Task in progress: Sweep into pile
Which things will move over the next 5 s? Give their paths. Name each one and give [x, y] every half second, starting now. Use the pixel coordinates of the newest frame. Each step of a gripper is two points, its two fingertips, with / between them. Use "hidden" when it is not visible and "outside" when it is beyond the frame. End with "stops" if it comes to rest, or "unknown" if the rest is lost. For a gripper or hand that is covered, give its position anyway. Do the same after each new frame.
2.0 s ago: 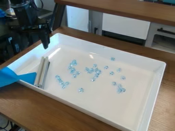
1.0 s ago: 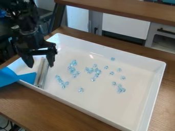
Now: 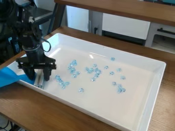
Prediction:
silver metal bar: [42, 72] [47, 73] [51, 73] [64, 73] [79, 74] [94, 73] [113, 75] [132, 76] [139, 71] [95, 51] [78, 63]
blue crystal beads: [91, 76] [91, 76] [91, 76] [93, 76] [97, 76] [106, 76] [121, 77] [136, 78] [140, 78] stops
black robot gripper: [32, 80]/[47, 80] [39, 78]/[52, 79] [46, 77]/[56, 78] [59, 77]/[70, 77] [74, 79]/[85, 78] [90, 78]/[100, 78] [108, 80]/[119, 79] [128, 80]/[139, 78] [133, 77]/[146, 74] [90, 58]/[103, 56] [72, 69]/[84, 69]

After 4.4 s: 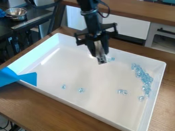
silver metal bar: [99, 48] [81, 61] [64, 73] [61, 80] [73, 83] [96, 87] [118, 91] [135, 91] [137, 87] [128, 78] [96, 51]
blue crystal beads: [140, 78] [140, 78] [140, 78] [140, 78] [140, 78] [141, 79] [142, 79] [144, 79] [143, 77] [142, 76] [142, 76]
white plastic tray: [92, 78] [92, 78] [92, 78] [92, 78] [92, 78] [92, 78] [92, 78] [92, 78] [91, 77] stops
black robot gripper: [94, 56]/[106, 54] [76, 67]/[87, 66] [58, 77]/[69, 79] [54, 83]/[65, 86] [67, 86]/[78, 88] [90, 90]/[101, 91] [113, 95]/[125, 95] [129, 96]/[142, 94] [132, 92]/[144, 89] [124, 85]/[135, 81] [91, 58]/[103, 55]

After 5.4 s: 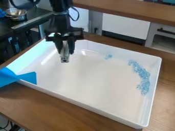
silver metal bar: [65, 48] [69, 53] [80, 60] [89, 61] [100, 64] [115, 69] [126, 72] [135, 74] [113, 59] [81, 46] [51, 51]
blue crystal beads: [142, 76] [142, 76] [142, 76] [142, 76] [142, 76] [142, 77] [144, 77] [145, 78] stops
black robot gripper: [60, 54]/[71, 54] [64, 57]/[74, 58] [75, 64]/[84, 66] [84, 65]/[93, 67] [95, 67]/[104, 70] [108, 73]/[118, 75] [119, 76]/[129, 78] [129, 79]/[140, 81] [107, 64]/[119, 66] [75, 51]/[87, 53] [45, 55]/[57, 57]

